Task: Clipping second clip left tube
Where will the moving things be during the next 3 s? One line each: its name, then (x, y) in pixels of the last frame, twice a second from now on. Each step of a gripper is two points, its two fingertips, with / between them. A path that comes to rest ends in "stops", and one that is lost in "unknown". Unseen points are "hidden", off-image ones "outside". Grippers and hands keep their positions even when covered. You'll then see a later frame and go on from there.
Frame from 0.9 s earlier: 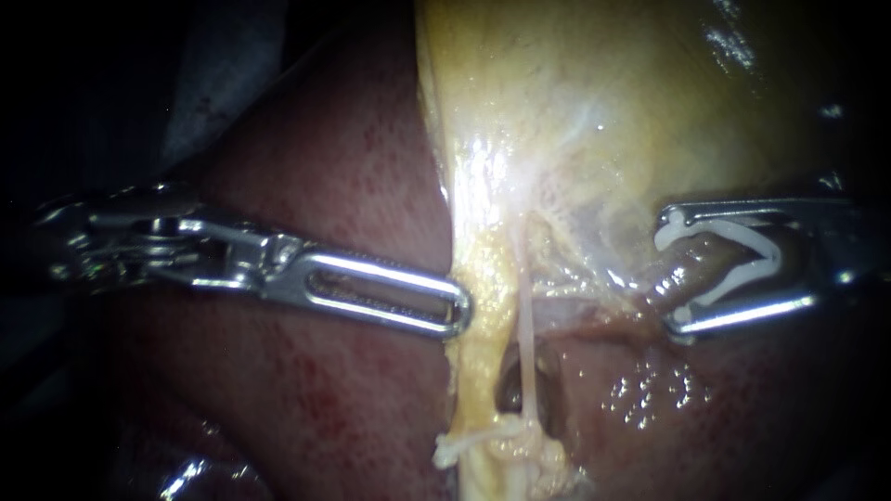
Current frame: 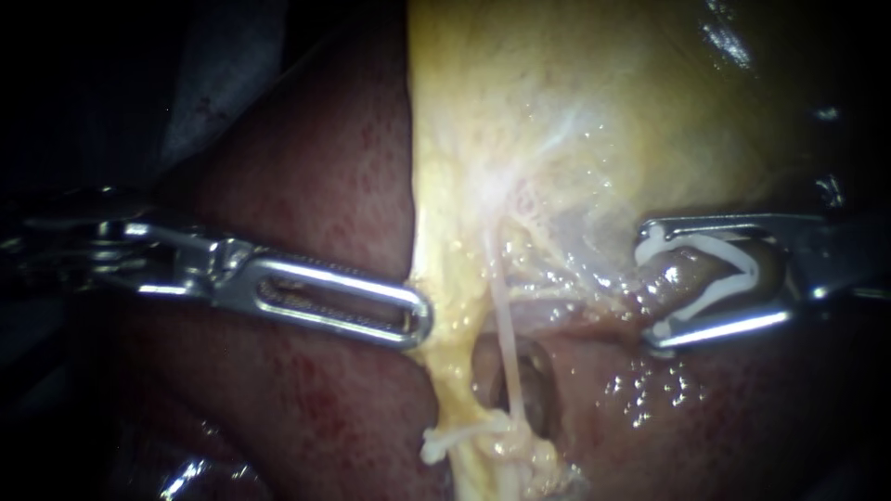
white surgical clip: (700, 280) (588, 360) (521, 397) (479, 414) (460, 423) (449, 428) (445, 429)
right gripper: (640, 228)/(647, 345) (532, 315)/(533, 422) (477, 355)/(476, 451) (433, 381)/(435, 471) (415, 394)/(419, 475) (404, 408)/(408, 454) (400, 416)/(402, 440)

